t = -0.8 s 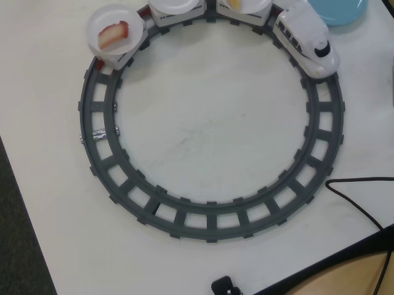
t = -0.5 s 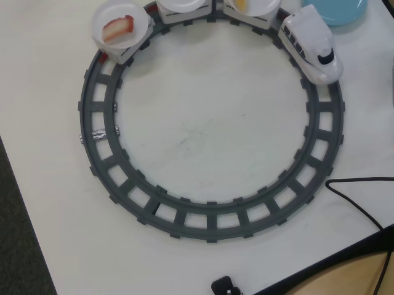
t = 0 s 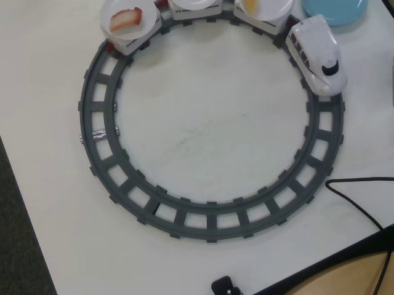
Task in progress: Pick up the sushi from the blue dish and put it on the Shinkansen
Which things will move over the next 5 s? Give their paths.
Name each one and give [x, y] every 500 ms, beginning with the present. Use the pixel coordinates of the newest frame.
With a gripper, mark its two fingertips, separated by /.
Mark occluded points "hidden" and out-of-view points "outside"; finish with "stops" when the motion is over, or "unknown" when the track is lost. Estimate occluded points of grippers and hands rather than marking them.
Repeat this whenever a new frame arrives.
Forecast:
white toy Shinkansen train: [235, 27] [245, 29] [257, 32] [268, 36] [279, 42] [286, 49] [292, 55] [297, 63] [300, 71] [303, 79] [305, 88]
yellow sushi: [250, 4] [261, 6] [271, 10] [281, 14] [290, 20] [298, 27] [304, 35] [311, 44] [316, 54] [320, 64] [324, 74]
red and white octopus sushi: [126, 20] [134, 12] [143, 6] [153, 1] [165, 0] hidden hidden hidden hidden hidden hidden

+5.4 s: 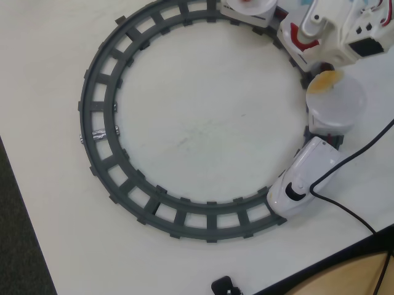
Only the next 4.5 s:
red tuna sushi: [303, 39] [316, 46] [328, 54] [337, 62] [330, 71] [330, 79] [334, 89] [335, 100] [334, 112] [333, 124]
white toy Shinkansen train: [307, 96] [306, 104] [305, 112] [304, 119] [302, 126] [301, 132] [297, 140] [293, 147] [288, 152] [283, 158]
yellow sushi: [326, 83] [326, 94] [326, 105] [326, 117] [323, 128] [319, 138] [315, 148] [308, 157] [300, 166] [292, 175]
red and white octopus sushi: [246, 0] [256, 1] [267, 2] [277, 4] [286, 9] [294, 15] [302, 23] [309, 32] [315, 42] [321, 52]
white robot gripper: [304, 53]/[301, 39] [314, 58]/[309, 34] [323, 63]/[317, 30] [330, 70]/[322, 29] [325, 80]/[315, 42] [331, 88]/[316, 52] [334, 94]/[328, 61] outside outside outside

